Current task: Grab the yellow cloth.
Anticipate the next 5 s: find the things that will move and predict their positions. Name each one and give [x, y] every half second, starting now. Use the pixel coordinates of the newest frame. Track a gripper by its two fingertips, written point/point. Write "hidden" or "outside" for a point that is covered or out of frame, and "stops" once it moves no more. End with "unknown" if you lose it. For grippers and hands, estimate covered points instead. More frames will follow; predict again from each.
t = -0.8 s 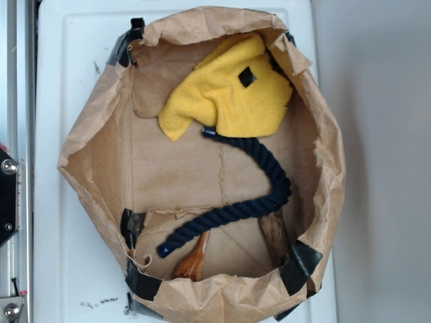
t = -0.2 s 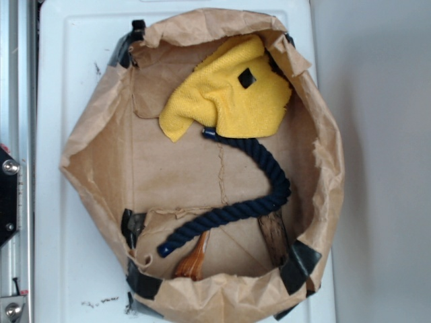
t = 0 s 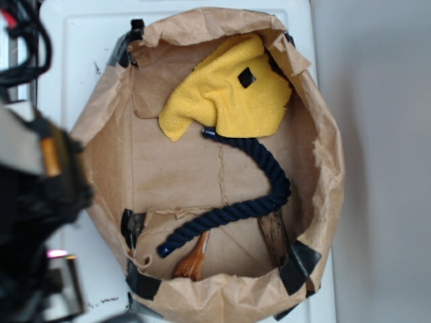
black robot gripper: [91, 299]/[71, 205] [182, 248]/[156, 161] [246, 183]/[217, 98] [245, 162]/[217, 77] [259, 161]/[232, 77] [261, 146]/[233, 67] [263, 131]/[234, 57] [260, 118]/[231, 50] [258, 113]/[230, 50] [259, 116]/[234, 56] [259, 117]/[235, 59]

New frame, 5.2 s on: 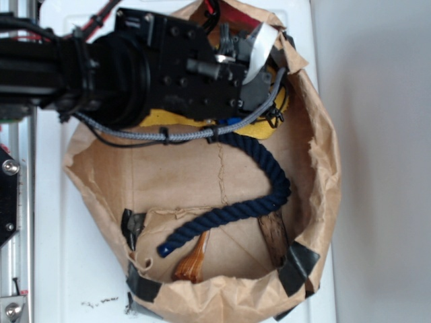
black robot gripper: [259, 117]/[234, 58] [256, 122]/[227, 52] [246, 136]/[219, 57] [249, 134]/[222, 58] [253, 131]/[226, 58] [247, 130]/[226, 71] [241, 129]/[226, 84] [247, 130]/[226, 69] [260, 130]/[231, 56] [260, 128]/[232, 59] [253, 127]/[229, 66]

